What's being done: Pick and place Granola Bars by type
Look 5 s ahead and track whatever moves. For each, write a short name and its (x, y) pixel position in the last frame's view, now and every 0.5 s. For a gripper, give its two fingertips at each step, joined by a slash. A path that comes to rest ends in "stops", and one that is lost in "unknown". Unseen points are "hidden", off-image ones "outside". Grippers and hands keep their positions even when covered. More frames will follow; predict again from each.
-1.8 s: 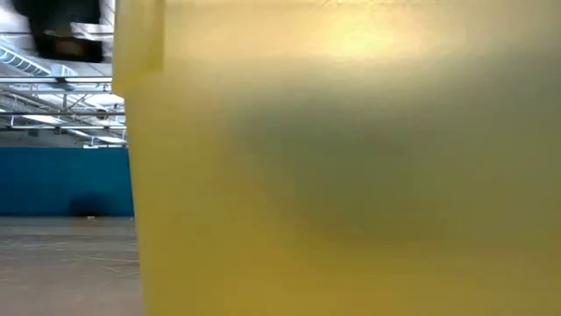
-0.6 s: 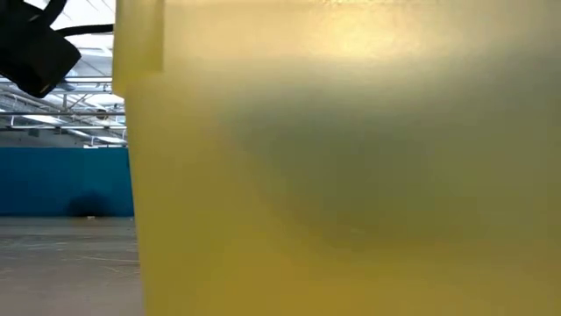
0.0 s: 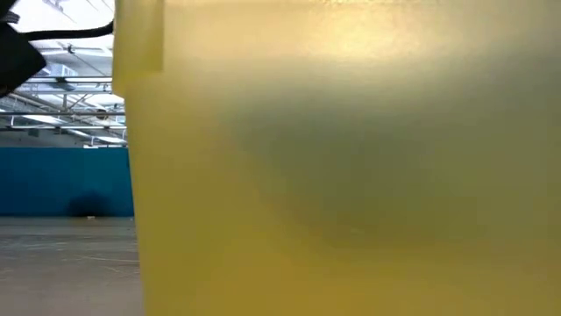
robot's left gripper: outside outside outside outside outside outside (66, 15)/(66, 15) outside outside outside (307, 25)/(307, 25)

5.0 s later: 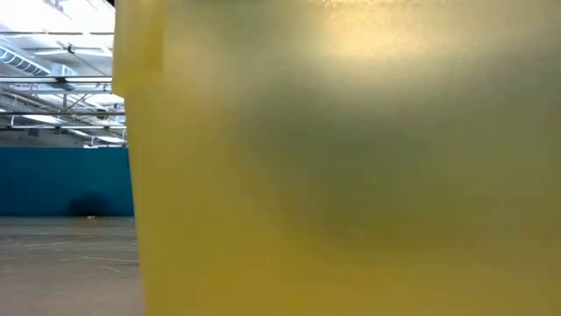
robot's left gripper: (307, 25)/(307, 25) (328, 105)/(328, 105) (326, 95)/(327, 94) (323, 96)/(325, 83) (323, 100)/(325, 79) (323, 102)/(326, 82) (320, 85)/(321, 63) (263, 22)/(259, 2) (207, 31)/(201, 15) (165, 44)/(157, 28) (143, 58)/(132, 44)

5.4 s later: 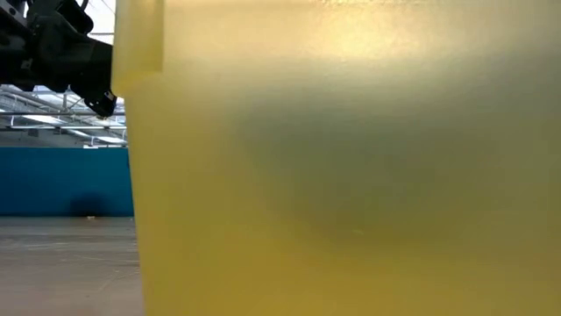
robot's left gripper: (141, 64)/(130, 51) (130, 58)/(119, 46) (124, 72)/(114, 61) (124, 72)/(115, 62) (110, 67)/(96, 56) (136, 88)/(128, 81) (146, 99)/(142, 94) (147, 100)/(143, 96) (147, 98)/(143, 93) (148, 92)/(145, 86) (149, 90)/(145, 84)

